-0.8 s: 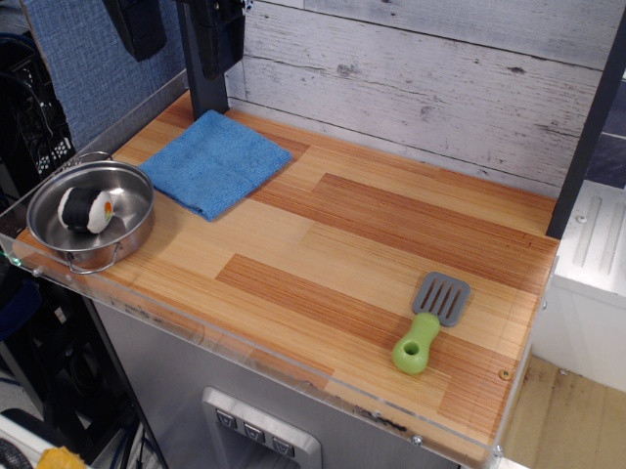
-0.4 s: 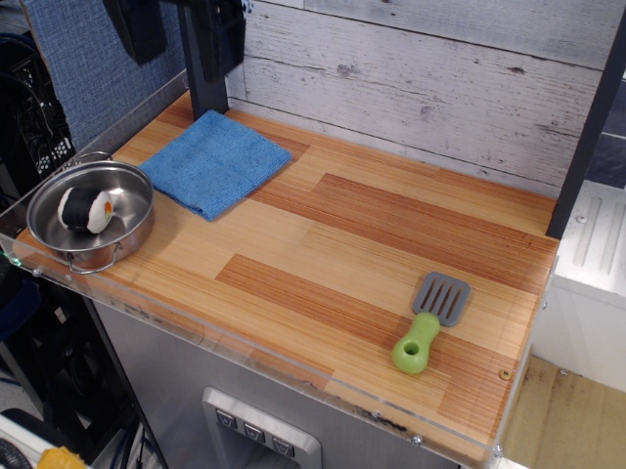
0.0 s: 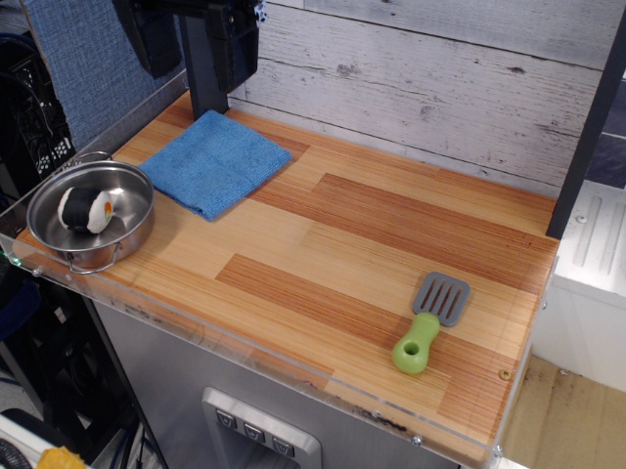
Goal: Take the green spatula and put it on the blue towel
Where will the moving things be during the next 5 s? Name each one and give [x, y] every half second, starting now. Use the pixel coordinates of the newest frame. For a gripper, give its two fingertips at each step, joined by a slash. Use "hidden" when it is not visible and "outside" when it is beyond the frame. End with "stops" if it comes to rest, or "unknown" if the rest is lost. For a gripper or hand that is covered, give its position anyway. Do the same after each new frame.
spatula with green handle and grey blade: [431, 320] [431, 320] [431, 320] [431, 320] [431, 320] [431, 320] [427, 316] [377, 239] [314, 117] [223, 49] [175, 83]
black robot gripper: [158, 75]/[228, 92] [220, 155]/[291, 182] [281, 236]/[353, 273] [323, 296]/[397, 340] [353, 344]/[427, 393] [373, 343]/[432, 379] [390, 341]/[427, 364] [343, 265]/[377, 285] [280, 140]/[312, 156] [188, 67]/[218, 78] [141, 100]/[169, 110]

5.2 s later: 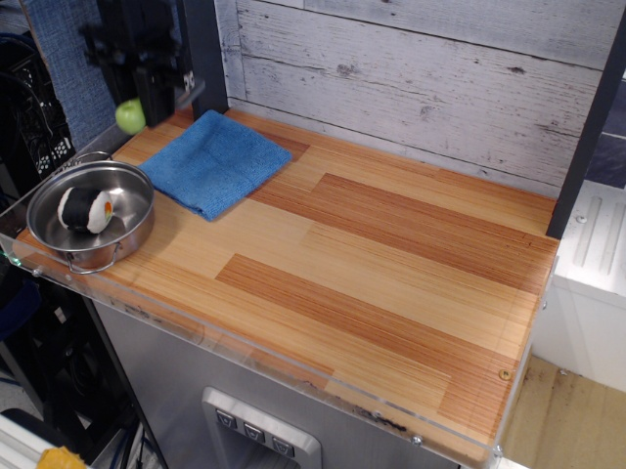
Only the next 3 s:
spatula with green handle and grey blade: [160, 99] [188, 120] [206, 131] [208, 160] [208, 166] stops
black robot gripper: [127, 115]/[154, 126] [155, 137]/[182, 148] [174, 146]/[202, 157] [164, 144]/[214, 159] [134, 45]/[198, 56] [206, 62]/[275, 81] [249, 72]/[322, 97]

